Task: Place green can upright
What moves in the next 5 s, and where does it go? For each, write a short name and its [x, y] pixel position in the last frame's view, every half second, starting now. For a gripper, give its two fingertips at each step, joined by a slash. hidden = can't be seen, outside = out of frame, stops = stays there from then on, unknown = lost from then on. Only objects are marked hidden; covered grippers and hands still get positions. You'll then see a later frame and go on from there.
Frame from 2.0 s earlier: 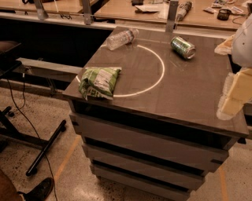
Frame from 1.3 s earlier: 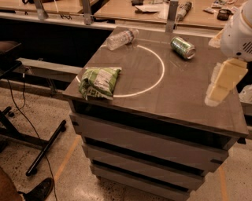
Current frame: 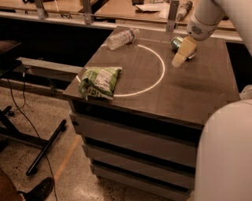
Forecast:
green can: [183, 47] [183, 47] [183, 47] [183, 47] [183, 47] [183, 47] [183, 47] [180, 47] [175, 49] [171, 48] [169, 45]
robot gripper: [176, 64]/[189, 31] [170, 60]/[186, 31] [165, 56]/[182, 30] [161, 53]/[180, 31] [159, 53]/[180, 33] [157, 54]/[180, 36] [156, 56]/[179, 38] [156, 56]/[177, 40] [159, 55]/[172, 43] [160, 53]/[168, 44] [157, 50]/[166, 41]

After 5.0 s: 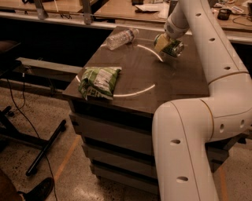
green can: [169, 45] [173, 35] [174, 31] [180, 33] [190, 35] [203, 32] [211, 26] [213, 23] [208, 22] [208, 21] [219, 22]
robot gripper: [157, 50]/[166, 41] [160, 40]/[169, 31] [161, 37]/[170, 28] [167, 38]/[174, 29] [176, 38]/[183, 30] [188, 34]/[194, 25] [195, 27]/[200, 19] [199, 22]/[203, 15] [195, 19]/[200, 12] [196, 17]/[202, 11] [207, 17]/[213, 11]

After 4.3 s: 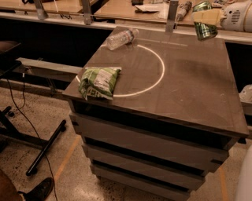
green can: [205, 21] [215, 22] [226, 22] [233, 27] [231, 42] [230, 50] [229, 59] [226, 66] [224, 66] [222, 67] [222, 68]
robot gripper: [193, 17]/[198, 11] [203, 17]/[209, 11] [214, 17]/[221, 11] [221, 22]/[229, 15] [221, 37]/[231, 30] [220, 46]/[230, 39] [218, 55]/[229, 48] [216, 63]/[227, 56] [213, 65]/[224, 58] [216, 71]/[234, 56] [219, 71]/[241, 49]

